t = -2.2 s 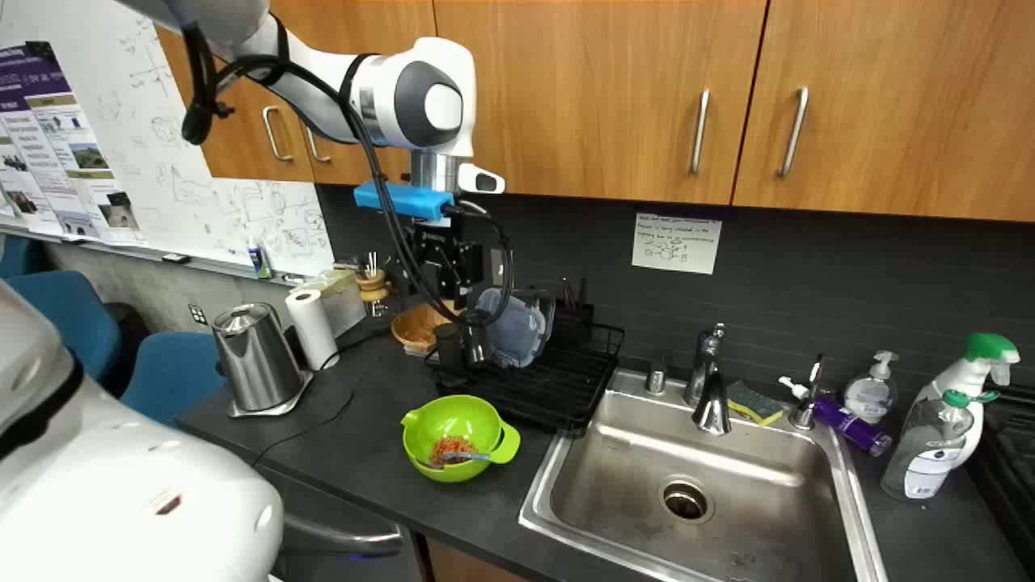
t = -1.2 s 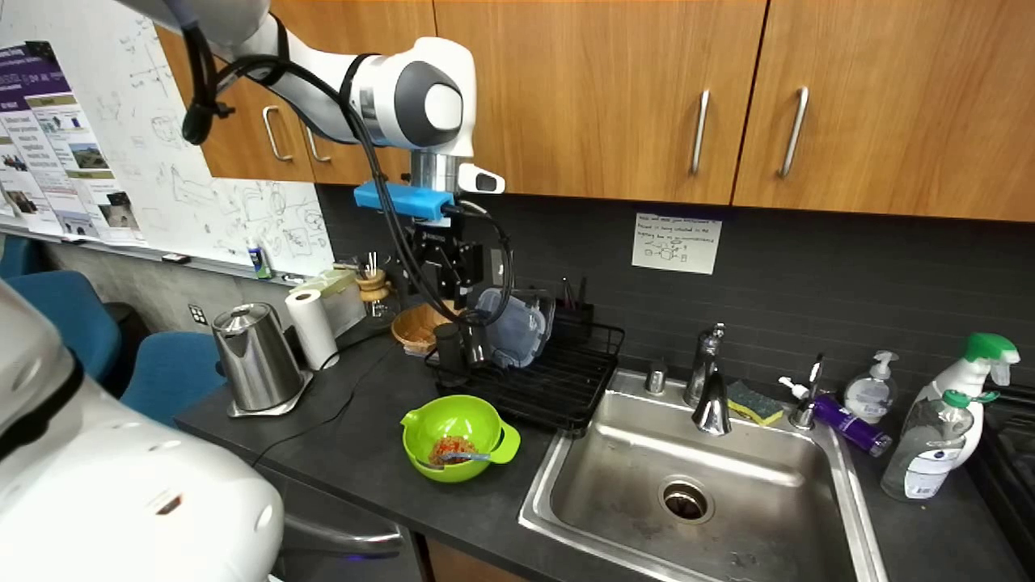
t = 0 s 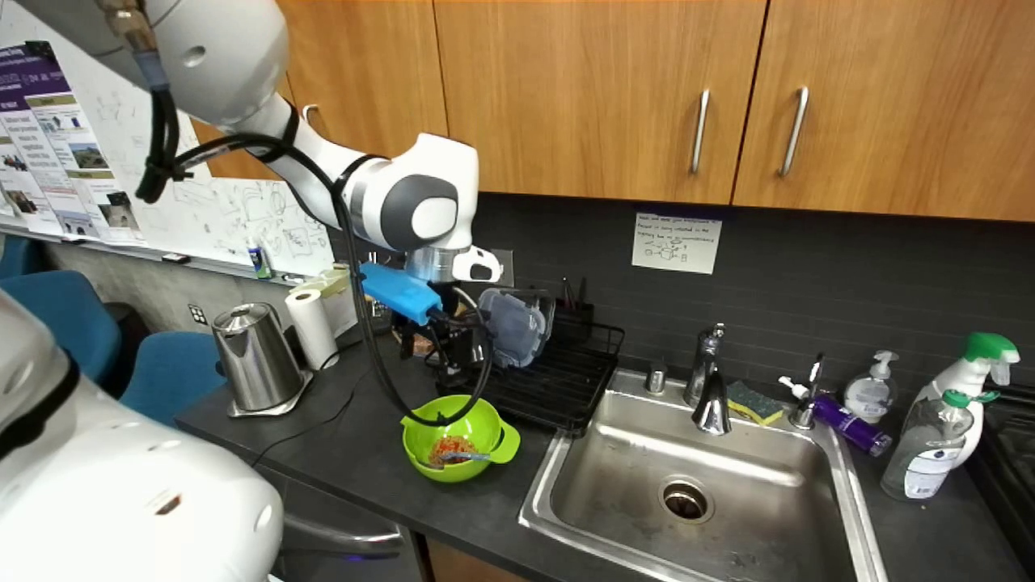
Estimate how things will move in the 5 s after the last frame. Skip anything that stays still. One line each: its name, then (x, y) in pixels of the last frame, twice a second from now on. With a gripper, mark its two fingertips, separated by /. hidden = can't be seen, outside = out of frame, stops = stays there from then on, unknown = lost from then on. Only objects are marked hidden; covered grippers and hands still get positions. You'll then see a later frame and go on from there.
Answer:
gripper: (447, 383)/(409, 359) (454, 404)/(417, 377) (455, 417)/(420, 386) (449, 438)/(418, 402) (451, 471)/(426, 427) (442, 461)/(420, 416) (432, 437)/(412, 394) (439, 457)/(420, 413) (440, 481)/(423, 434) (464, 478)/(444, 432) (471, 469)/(448, 424)

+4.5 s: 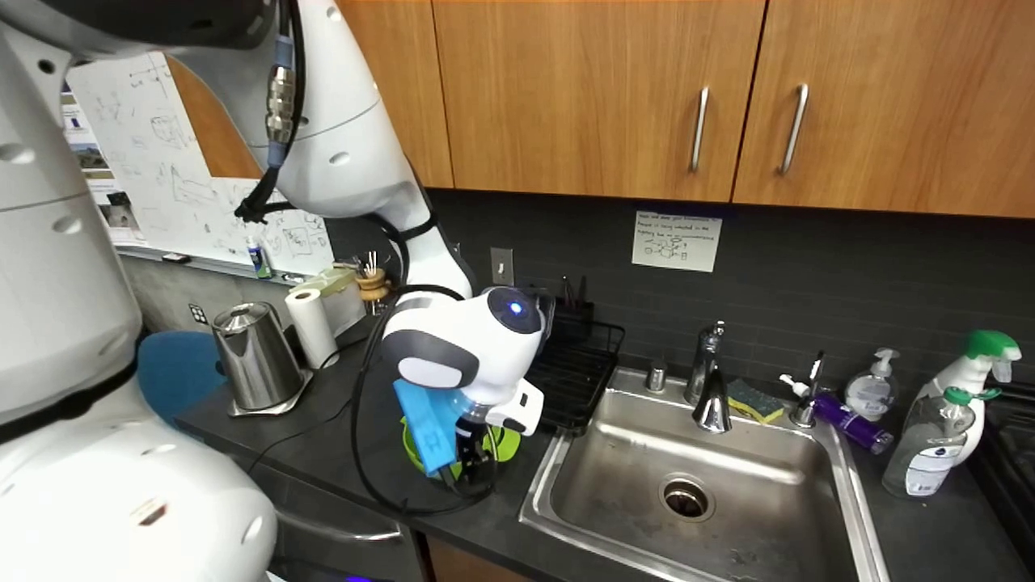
gripper: (463, 479)/(443, 433) (471, 469)/(448, 425) (471, 468)/(448, 424) (471, 468)/(448, 424) (471, 468)/(448, 424) (474, 463)/(450, 419) (481, 449)/(456, 408) (480, 455)/(457, 414) (470, 498)/(450, 452) (489, 492)/(464, 449) (495, 468)/(466, 431)

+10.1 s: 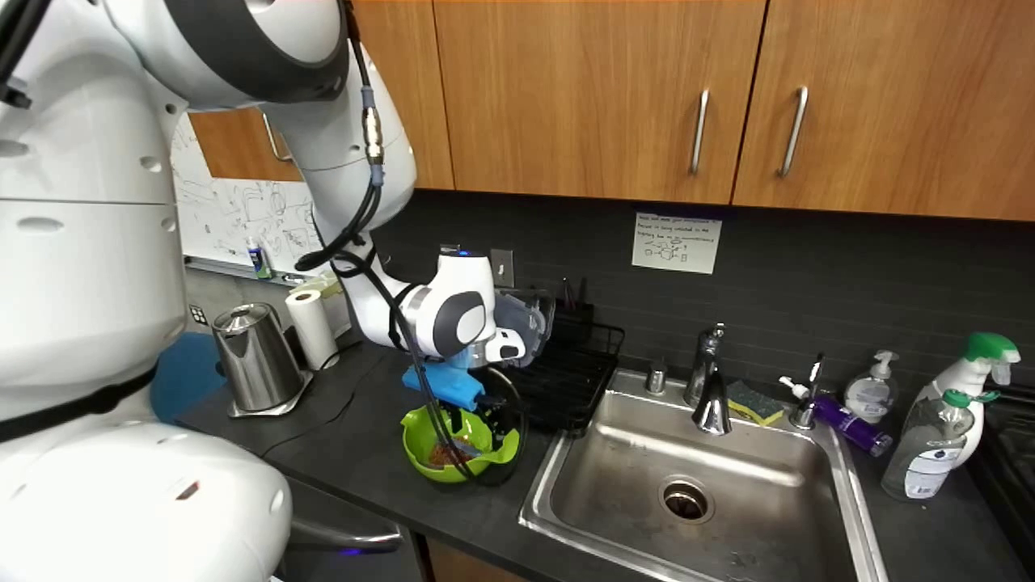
gripper: (497, 447)/(459, 431) (505, 455)/(466, 445) (500, 447)/(461, 441) (494, 431)/(453, 436) (502, 417)/(458, 434) (498, 407)/(456, 432) (493, 395)/(452, 425) (488, 396)/(448, 426) (490, 399)/(450, 428) (486, 391)/(450, 421) (465, 379)/(438, 411)

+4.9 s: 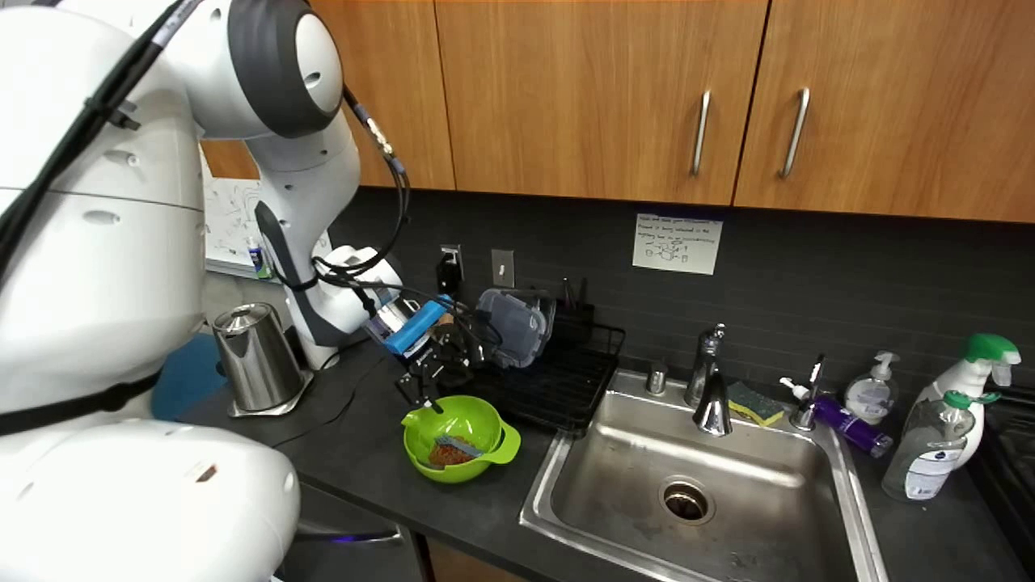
gripper: (470, 378)/(443, 410) (457, 393)/(428, 424) (458, 396)/(427, 428) (457, 403)/(425, 434) (462, 413)/(428, 443) (469, 421)/(435, 451) (472, 429)/(438, 458) (478, 434)/(443, 462) (481, 434)/(446, 462) stops

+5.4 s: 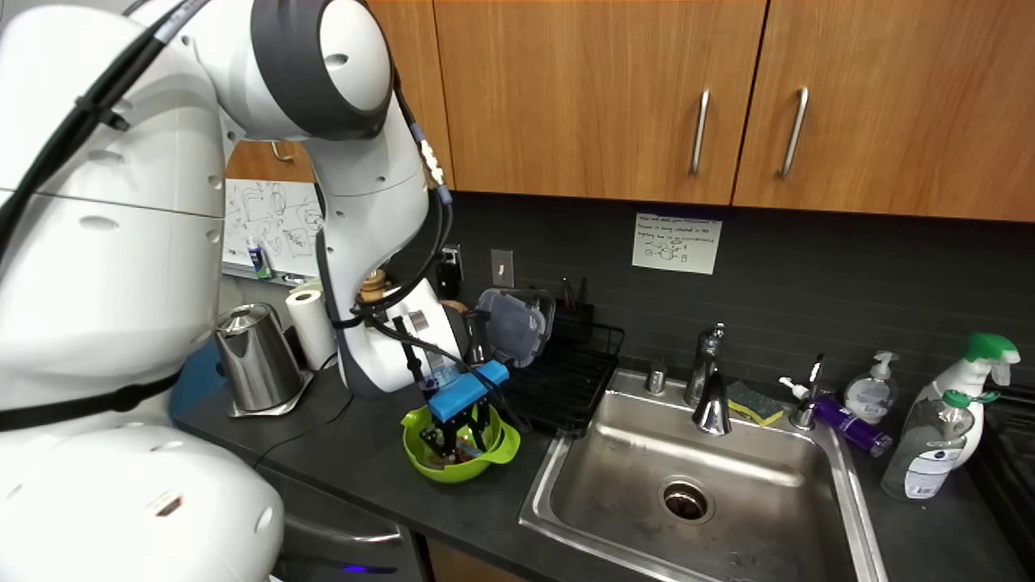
gripper: (482, 448)/(461, 465) (476, 454)/(469, 460) (476, 453)/(469, 459) (475, 448)/(468, 454) (479, 447)/(472, 453) (482, 438)/(474, 445) (485, 446)/(476, 452) (482, 456)/(473, 462) (480, 454)/(471, 460) (486, 449)/(477, 454) (495, 454)/(486, 459)

